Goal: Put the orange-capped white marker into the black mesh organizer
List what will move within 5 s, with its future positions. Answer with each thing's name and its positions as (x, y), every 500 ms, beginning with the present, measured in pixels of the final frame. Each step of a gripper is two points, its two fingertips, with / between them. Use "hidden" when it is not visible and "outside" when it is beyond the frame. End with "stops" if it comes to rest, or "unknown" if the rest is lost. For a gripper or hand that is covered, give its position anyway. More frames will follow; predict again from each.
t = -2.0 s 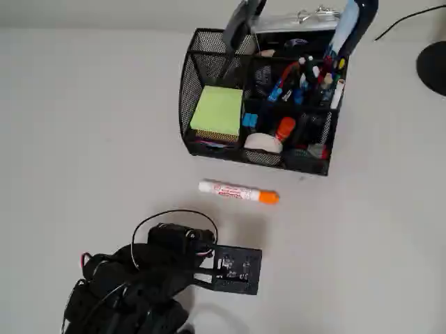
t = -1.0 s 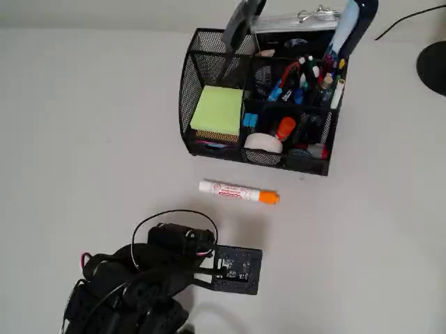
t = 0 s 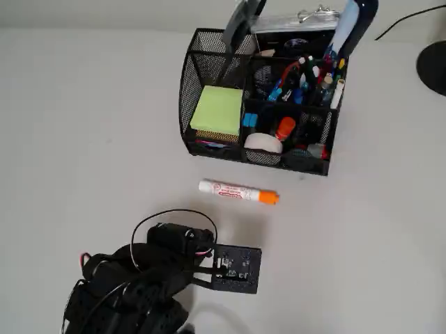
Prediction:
orange-capped white marker: (239, 192) (239, 192) (239, 192) (238, 196) (235, 204) (219, 156) (229, 76) (261, 56) (271, 69) (270, 80) (270, 80)
gripper: (208, 252)/(208, 252) (219, 230)/(219, 228) (219, 209)/(223, 190) (230, 210)/(239, 182) (235, 210)/(237, 202) (216, 161)/(213, 152) (248, 61)/(239, 54) (280, 40)/(271, 36) (291, 67)/(267, 54) (285, 66)/(244, 44) (241, 141)/(241, 137)

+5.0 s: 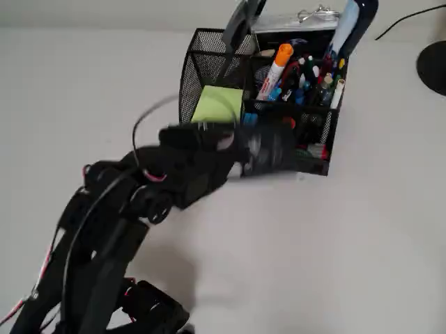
gripper: (241, 141)/(241, 137) (200, 227)/(200, 227) (211, 250)/(211, 250) stops

